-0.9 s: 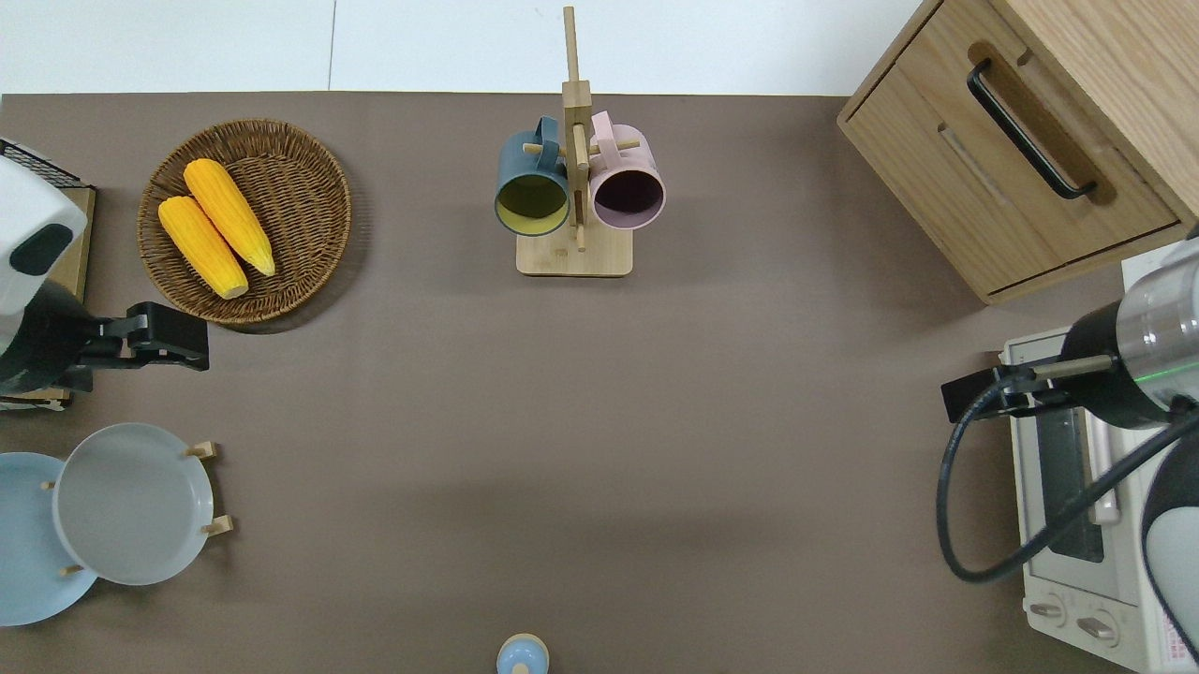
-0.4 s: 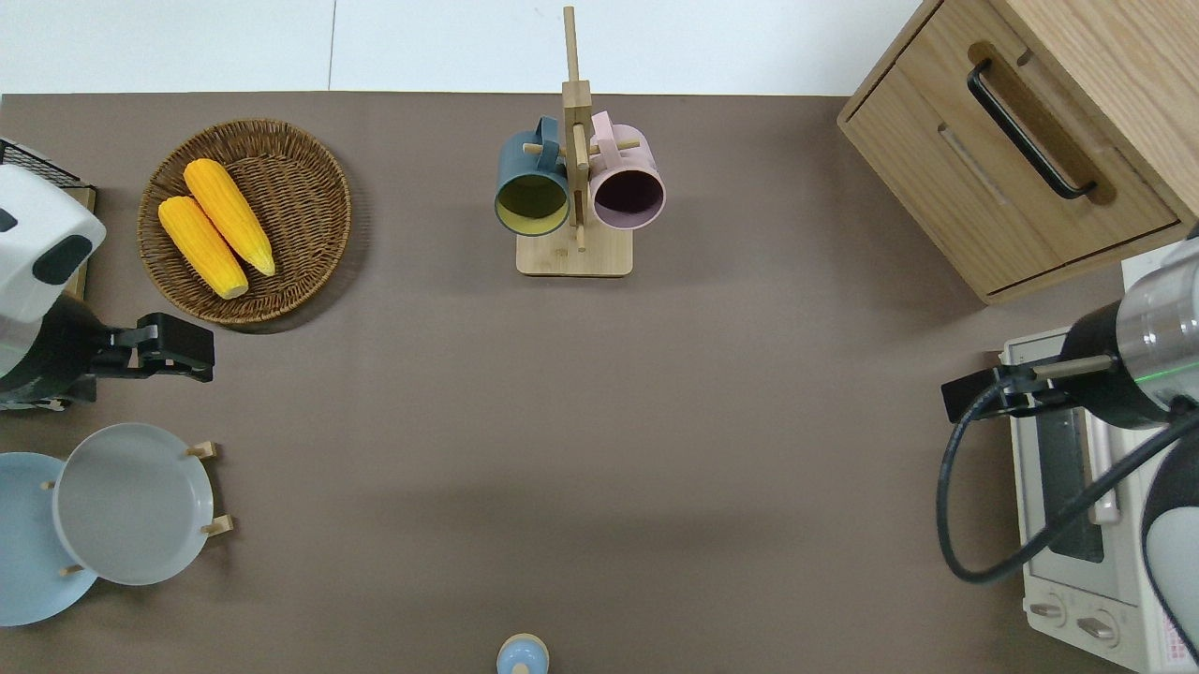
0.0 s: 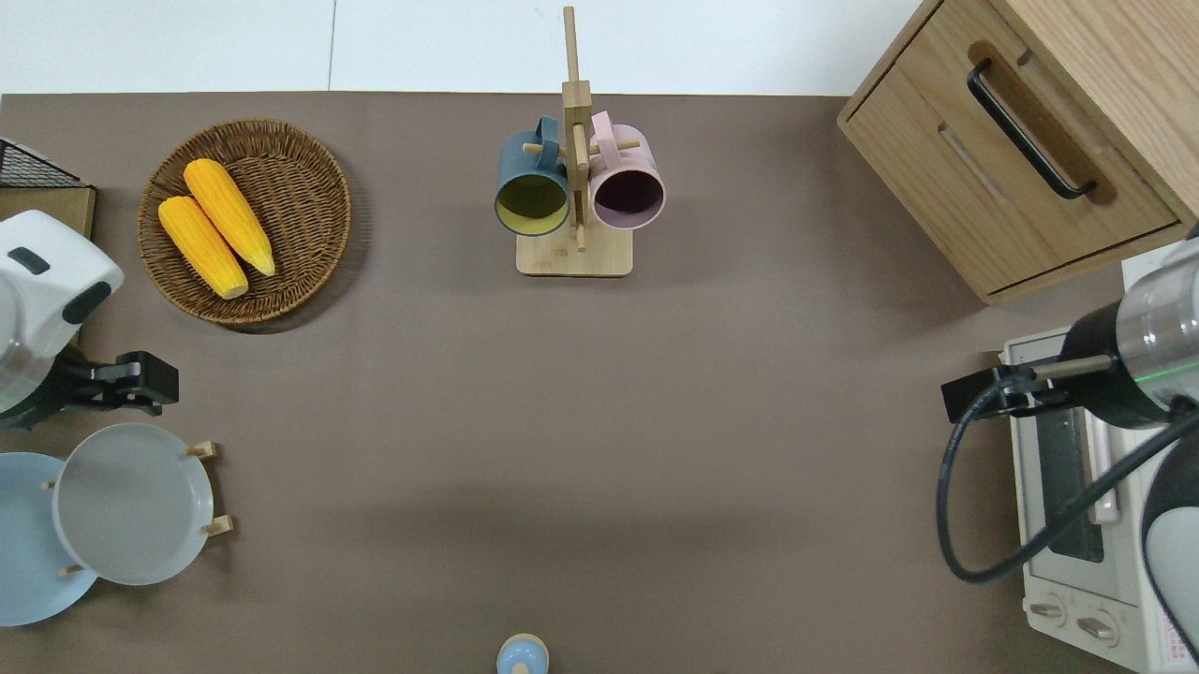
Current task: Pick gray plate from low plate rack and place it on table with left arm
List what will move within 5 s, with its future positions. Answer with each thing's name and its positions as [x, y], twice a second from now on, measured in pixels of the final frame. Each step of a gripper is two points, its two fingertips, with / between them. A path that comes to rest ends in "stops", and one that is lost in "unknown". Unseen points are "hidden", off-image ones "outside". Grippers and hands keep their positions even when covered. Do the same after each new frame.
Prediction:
gray plate: [133, 504] [133, 504] [133, 504] [133, 504] [133, 504] [126, 497] [137, 479] [165, 468] [287, 448] [349, 437] [385, 445]
robot's left gripper: [151, 408]/[30, 422] [114, 458]/outside [107, 495]/outside [113, 498]/[11, 500] [83, 496]/[52, 497] [50, 485]/[46, 485] [40, 479]/[36, 479] [62, 463]/[57, 463] [202, 444]/[199, 445] [277, 433]/[274, 433] [313, 450]/[311, 451]

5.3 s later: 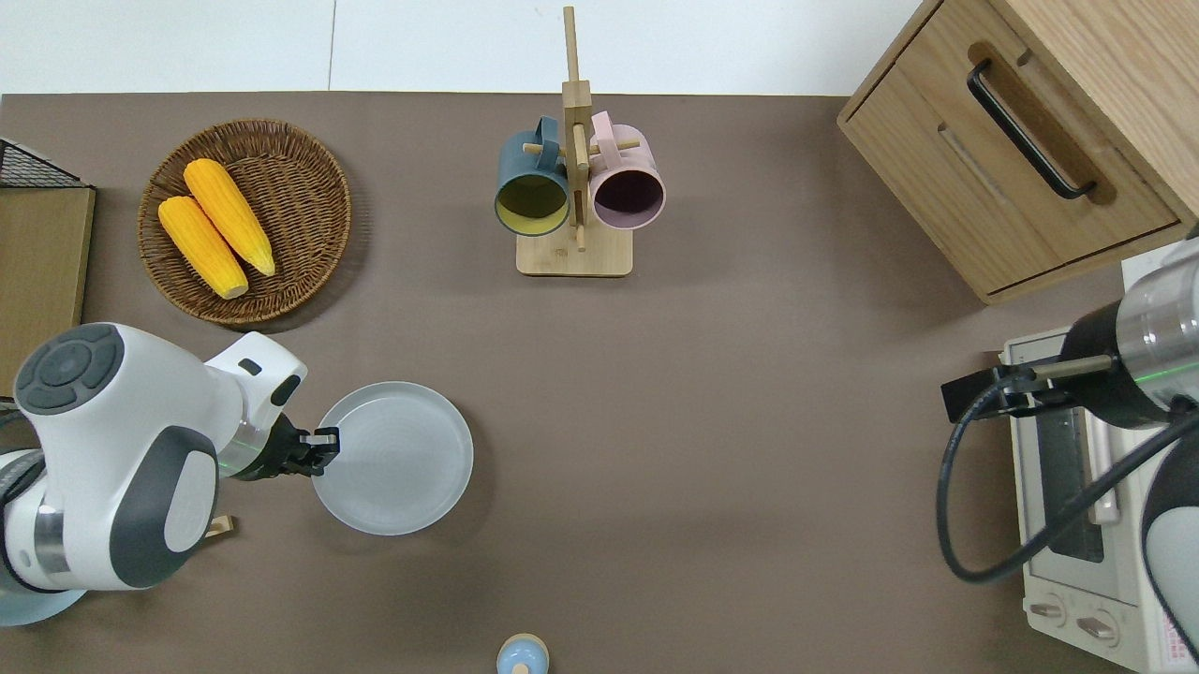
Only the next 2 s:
robot's left gripper: [320, 470]/[317, 470] [333, 485]/[315, 489] [348, 449]/[276, 464] [299, 401]/[212, 418] [244, 374]/[147, 396]

